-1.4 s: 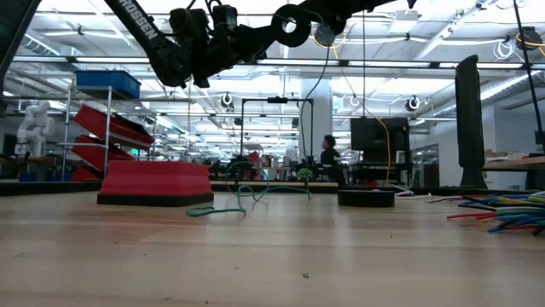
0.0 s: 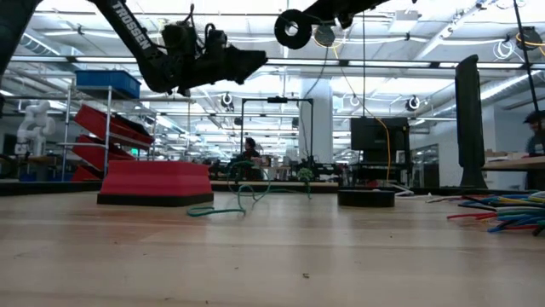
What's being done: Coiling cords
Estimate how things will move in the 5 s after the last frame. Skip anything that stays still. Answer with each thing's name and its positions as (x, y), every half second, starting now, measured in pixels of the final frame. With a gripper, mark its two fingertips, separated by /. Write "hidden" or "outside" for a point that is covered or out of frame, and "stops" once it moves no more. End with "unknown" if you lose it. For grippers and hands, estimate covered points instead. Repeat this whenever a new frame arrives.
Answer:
black spool: (293, 29) (292, 25) (292, 25) (292, 25) (297, 39) (311, 63) (319, 86) (314, 107) (295, 103) (286, 85) (283, 66)
green cord: (277, 155) (277, 154) (277, 154) (277, 154) (270, 159) (265, 165) (263, 167) (262, 168) (261, 168) (258, 166) (252, 162)
robot's left gripper: (268, 57)/(267, 52) (301, 76)/(294, 68) (318, 94)/(312, 83) (318, 102)/(316, 96) (304, 109)/(304, 109) (281, 108)/(281, 108) (276, 103)/(276, 103) (283, 86)/(283, 86) (296, 83)/(296, 83) (300, 88)/(300, 88) (296, 71)/(297, 68)
robot's right gripper: (296, 20)/(296, 20) (296, 15)/(296, 15) (296, 15)/(296, 15) (296, 16)/(296, 16) (299, 27)/(299, 27) (310, 52)/(310, 52) (323, 68)/(323, 68) (316, 100)/(316, 100) (296, 97)/(296, 97) (287, 78)/(287, 78) (288, 61)/(288, 61)

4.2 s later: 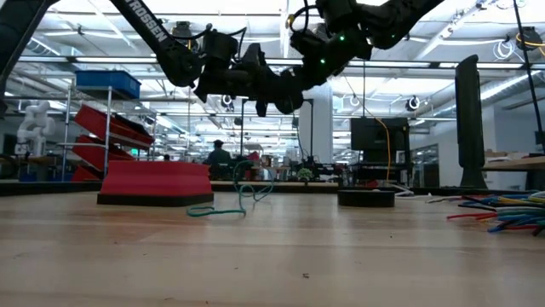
black spool: (288, 97) (285, 79) (281, 58) (278, 31) (291, 37) (303, 73) (290, 87) (279, 81) (275, 68) (275, 64) (276, 63)
green cord: (261, 168) (256, 164) (250, 161) (243, 157) (240, 159) (238, 162) (238, 164) (237, 163) (240, 160) (244, 159) (254, 159)
robot's left gripper: (298, 86)/(298, 86) (299, 80)/(300, 79) (293, 68)/(294, 66) (293, 66)/(293, 63) (285, 73)/(285, 72) (283, 79)/(283, 79) (286, 83)/(286, 83) (289, 80)/(289, 80) (291, 80)/(294, 74) (291, 74)/(293, 70) (274, 76)/(276, 72)
robot's right gripper: (292, 90)/(292, 90) (285, 72)/(285, 72) (287, 52)/(287, 52) (281, 23)/(281, 23) (296, 27)/(296, 27) (311, 65)/(311, 65) (308, 92)/(308, 92) (288, 89)/(288, 89) (283, 75)/(283, 75) stops

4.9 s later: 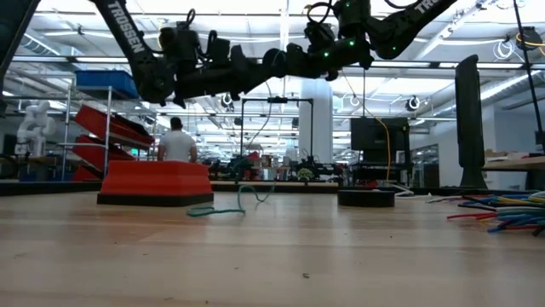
black spool: (276, 63) (275, 63) (274, 63) (273, 63) (272, 62) (283, 65) (299, 77) (303, 83) (307, 89) (301, 86) (296, 69)
green cord: (250, 159) (273, 162) (287, 164) (286, 165) (286, 165) (287, 166) (289, 167) (284, 167) (279, 166) (269, 162) (268, 154)
robot's left gripper: (273, 73)/(275, 68) (275, 82)/(277, 79) (290, 70)/(290, 70) (289, 91)/(289, 91) (281, 97)/(281, 97) (282, 99)/(282, 99) (284, 99)/(285, 99) (294, 95)/(295, 94) (302, 77)/(303, 76) (303, 74)/(304, 73) (294, 61)/(295, 58)
robot's right gripper: (284, 72)/(284, 72) (284, 71)/(284, 71) (283, 71)/(283, 71) (281, 69)/(281, 69) (280, 71)/(280, 71) (291, 72)/(291, 72) (310, 82)/(310, 82) (329, 98)/(329, 98) (317, 95)/(317, 95) (308, 92)/(308, 92) (300, 85)/(300, 85)

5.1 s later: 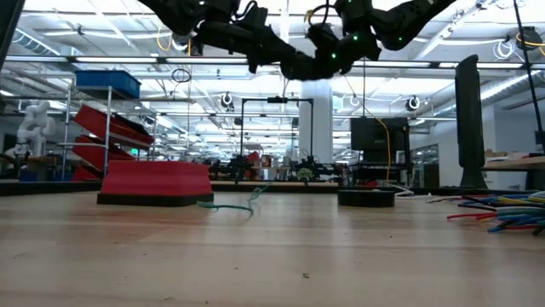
black spool: (295, 66) (292, 38) (295, 16) (293, 16) (292, 15) (292, 17) (290, 32) (296, 67) (304, 91) (308, 98) (310, 100)
green cord: (268, 153) (271, 143) (270, 138) (270, 138) (272, 138) (276, 141) (274, 148) (281, 160) (288, 168) stops
robot's left gripper: (293, 57)/(295, 52) (296, 53)/(298, 47) (298, 50)/(299, 46) (298, 41)/(297, 39) (293, 43)/(293, 43) (300, 56)/(300, 56) (286, 79)/(286, 79) (275, 101)/(275, 101) (281, 95)/(280, 94) (292, 96)/(291, 96) (286, 98)/(284, 95)
robot's right gripper: (299, 80)/(299, 80) (291, 54)/(291, 54) (292, 32)/(292, 32) (289, 31)/(289, 31) (288, 32)/(288, 32) (288, 31)/(288, 31) (287, 43)/(287, 43) (294, 84)/(294, 84) (309, 109)/(309, 109) (314, 114)/(314, 114) (318, 118)/(318, 118)

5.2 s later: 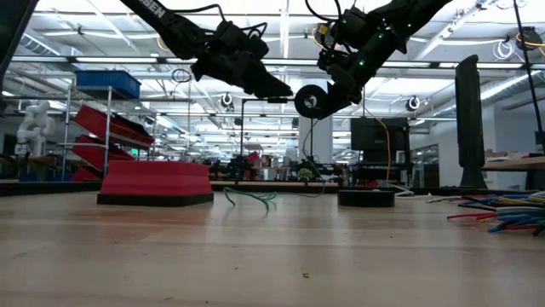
black spool: (311, 101) (311, 101) (310, 103) (311, 97) (307, 80) (300, 67) (297, 59) (294, 53) (292, 50) (290, 37) (290, 33)
green cord: (290, 171) (290, 171) (291, 171) (294, 168) (297, 163) (295, 159) (293, 155) (293, 152) (290, 151) (285, 145) (284, 142)
robot's left gripper: (291, 93)/(288, 90) (303, 92)/(302, 89) (303, 101)/(303, 101) (301, 100)/(301, 100) (301, 91)/(301, 91) (303, 87)/(303, 87) (302, 76)/(302, 76) (303, 69)/(303, 69) (296, 73)/(295, 72) (296, 72)/(290, 67) (296, 60)/(288, 55)
robot's right gripper: (319, 118)/(319, 118) (318, 118)/(318, 118) (317, 118)/(317, 118) (318, 106)/(318, 107) (315, 82)/(315, 83) (306, 62)/(306, 63) (302, 51)/(302, 53) (299, 45)/(299, 46) (298, 47)/(298, 47) (296, 31)/(296, 31) (297, 27)/(297, 27)

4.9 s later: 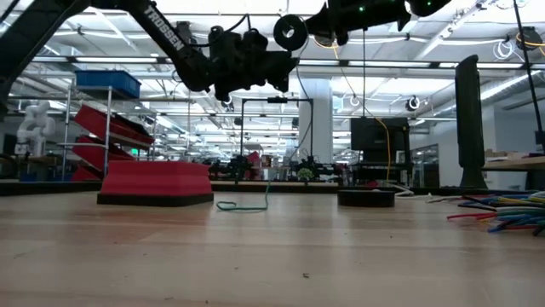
black spool: (290, 32) (290, 33) (290, 33) (290, 33) (294, 46) (300, 70) (306, 95) (302, 99) (296, 95) (292, 85) (290, 79)
green cord: (284, 142) (284, 142) (284, 142) (287, 142) (286, 146) (285, 151) (283, 156) (280, 156) (277, 155) (273, 151) (271, 148)
robot's left gripper: (299, 58)/(291, 53) (307, 58)/(299, 50) (310, 65)/(306, 60) (308, 69)/(307, 68) (295, 86)/(295, 85) (294, 86)/(294, 86) (295, 89)/(295, 89) (300, 91)/(299, 87) (309, 81)/(309, 73) (316, 68)/(315, 60) (296, 58)/(294, 50)
robot's right gripper: (297, 27)/(297, 27) (297, 27)/(297, 27) (298, 27)/(298, 27) (297, 27)/(297, 27) (298, 36)/(298, 36) (316, 77)/(316, 77) (316, 93)/(316, 93) (311, 98)/(311, 98) (302, 86)/(302, 86) (300, 72)/(300, 72) (301, 82)/(301, 82)

